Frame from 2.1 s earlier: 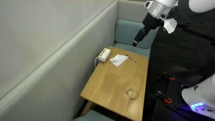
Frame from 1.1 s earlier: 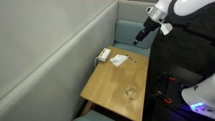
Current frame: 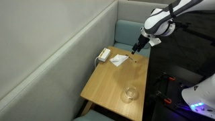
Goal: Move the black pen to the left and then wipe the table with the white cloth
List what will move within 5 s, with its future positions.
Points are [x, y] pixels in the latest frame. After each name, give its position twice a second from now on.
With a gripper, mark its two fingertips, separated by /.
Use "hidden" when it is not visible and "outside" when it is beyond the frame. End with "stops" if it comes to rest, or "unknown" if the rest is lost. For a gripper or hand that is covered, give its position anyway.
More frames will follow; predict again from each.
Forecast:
black pen: [131, 58] [131, 58] [131, 58] [131, 58] [130, 58] [127, 56] [121, 62] [113, 70] [108, 78] [107, 82] [107, 84]
gripper: [138, 51]/[133, 54] [138, 55]/[132, 58] [136, 55]/[131, 58] [134, 57]/[130, 59] [132, 57]/[131, 57] [130, 56]/[129, 57] [118, 57]/[117, 58] [110, 68]/[109, 69] [107, 78]/[107, 79] [106, 80]/[106, 83] [106, 74]/[105, 81]

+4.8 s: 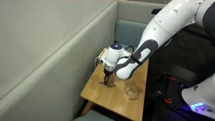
white cloth: hidden hidden hidden [119, 60] [119, 60] [119, 60] [119, 60] [120, 59] [124, 57] [131, 56] [131, 58]
gripper: [106, 78]/[105, 84] [111, 62]/[109, 70] [122, 50]/[118, 56] [124, 53]/[120, 57] [123, 54]/[118, 58] [120, 54]/[116, 59] [118, 56]/[115, 59] [117, 58]/[116, 58] [121, 56]/[121, 56] [127, 54]/[127, 54] [125, 62]/[125, 62]

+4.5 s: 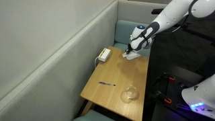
white cloth: [131, 55] [131, 58] [131, 61] [133, 62] [137, 58] [133, 63] [126, 67] [114, 67] [103, 66] [105, 67] [105, 69]
gripper: [127, 54]/[127, 54] [124, 62]/[124, 62] [123, 68]/[123, 68] [130, 60]/[130, 60] [136, 54]/[136, 54] [130, 62]/[130, 62] [126, 67]/[126, 67] [116, 61]/[116, 61] [107, 64]/[107, 64] [109, 69]/[109, 69] [111, 69]/[110, 71]

